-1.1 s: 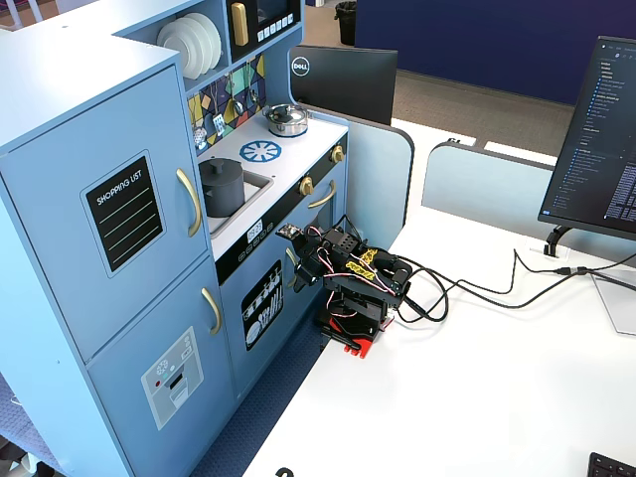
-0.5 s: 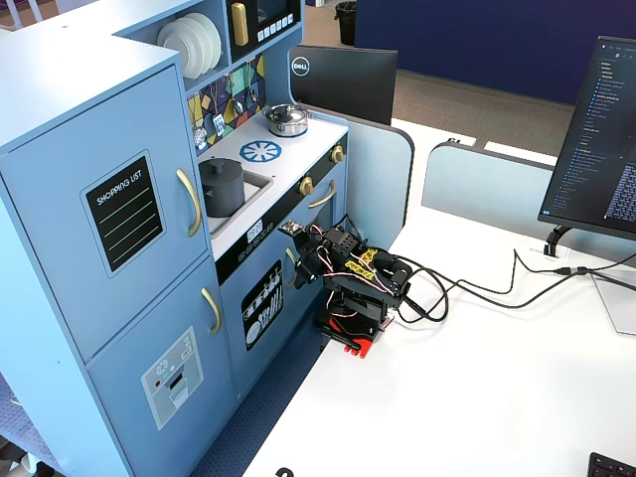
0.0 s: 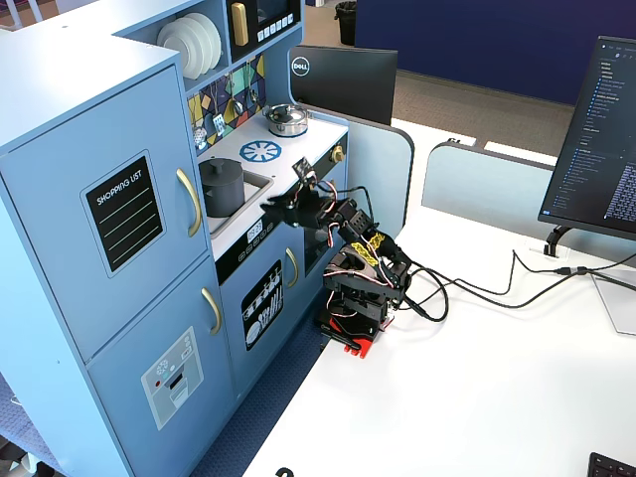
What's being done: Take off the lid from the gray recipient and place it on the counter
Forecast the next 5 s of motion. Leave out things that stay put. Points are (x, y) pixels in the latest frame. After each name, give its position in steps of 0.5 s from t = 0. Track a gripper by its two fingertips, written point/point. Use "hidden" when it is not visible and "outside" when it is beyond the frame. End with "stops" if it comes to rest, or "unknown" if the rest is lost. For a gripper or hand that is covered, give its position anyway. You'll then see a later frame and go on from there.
gray pot lid: (220, 171) (220, 171) (220, 171) (220, 171) (220, 171) (234, 158) (252, 142) (268, 132) (279, 145) (279, 153) (276, 160)
black robot gripper: (260, 206)/(267, 200) (238, 187)/(251, 176) (224, 177)/(239, 165) (217, 174)/(229, 163) (209, 171)/(219, 161) (224, 156)/(232, 149) (245, 140)/(252, 134) (263, 129)/(269, 125) (272, 142)/(279, 138) (269, 150)/(280, 145) (262, 156)/(279, 151)

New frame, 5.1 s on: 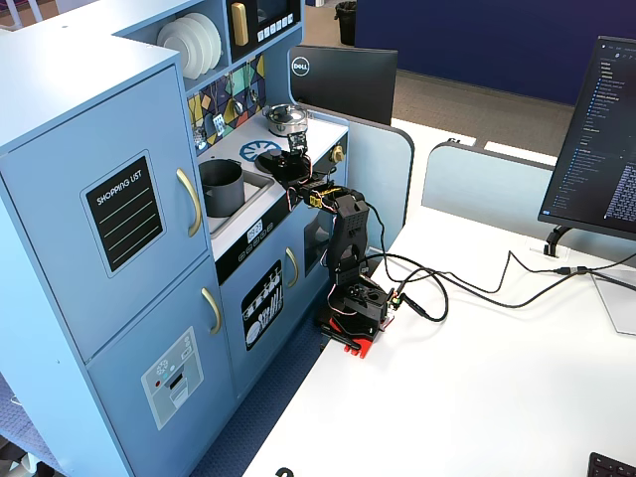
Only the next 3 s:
black robot gripper: (260, 157)/(279, 152) (263, 153)/(283, 149) (265, 150)/(287, 145) (277, 200)/(290, 196) (295, 287)/(292, 283) (297, 294)/(294, 290) (297, 294)/(294, 290)

